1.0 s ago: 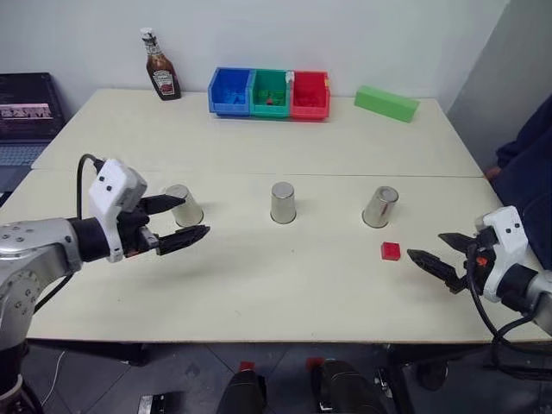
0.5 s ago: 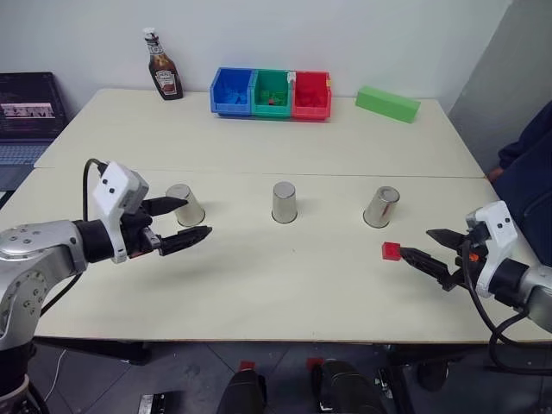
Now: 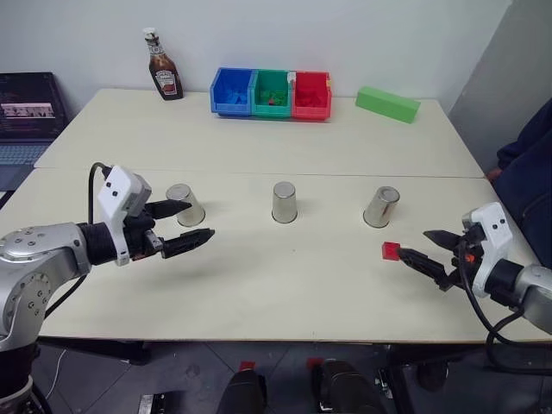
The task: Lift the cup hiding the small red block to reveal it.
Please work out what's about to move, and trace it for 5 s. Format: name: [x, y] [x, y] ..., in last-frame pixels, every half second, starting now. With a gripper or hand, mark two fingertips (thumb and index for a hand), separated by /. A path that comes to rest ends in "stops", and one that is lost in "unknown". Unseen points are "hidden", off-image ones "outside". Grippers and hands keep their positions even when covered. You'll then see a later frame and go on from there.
steel cup: [380, 207] [380, 207] [404, 215] [387, 207] [373, 196] [328, 210] [284, 200] [288, 206] [292, 205] [292, 205] [285, 205]
steel cup: [284, 203] [284, 203] [284, 203] [284, 203] [284, 203] [321, 182] hidden [379, 210] stops
left gripper: [191, 204]/[216, 231] [191, 204]/[214, 230] [191, 204]/[214, 231] [191, 204]/[213, 231] [190, 204]/[211, 231] [190, 203]/[212, 231] [191, 202]/[213, 229] [192, 204]/[214, 231] [227, 199]/[249, 225] [270, 188]/[292, 210] [277, 189]/[301, 205]
right gripper: [423, 233]/[395, 250] [420, 236]/[392, 254] [416, 235]/[389, 254] [413, 236]/[386, 252] [411, 236]/[383, 252] [410, 236]/[383, 251] [410, 236]/[381, 253] [410, 237]/[381, 253] [404, 231]/[377, 249] [389, 225]/[364, 250] [388, 226]/[362, 251]
hand on the left: [495, 176]/[488, 179] [492, 167]/[483, 169] [455, 152]/[447, 155] [400, 149]/[391, 148] [322, 178]/[286, 174] [334, 186]/[307, 186] outside outside [512, 167]/[505, 171] [512, 181]/[506, 185] [503, 179]/[497, 184]
hand on the right: outside [523, 191]/[529, 203] [402, 199]/[393, 206] [388, 193]/[376, 203] [378, 184]/[363, 199] [334, 198]/[319, 211] [281, 191]/[267, 198] [283, 196]/[261, 195] outside outside outside

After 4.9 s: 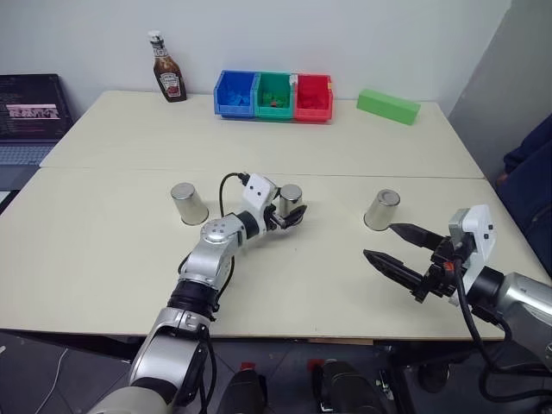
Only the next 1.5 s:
steel cup: [292, 205] [260, 203] [228, 200] [231, 223]
left gripper: [284, 190]/[307, 206] [250, 186]/[275, 199] [216, 182]/[242, 192] [217, 206]/[243, 213]
right gripper: [389, 225]/[362, 250] [386, 228]/[361, 253] [384, 230]/[359, 256] [378, 230]/[355, 256]

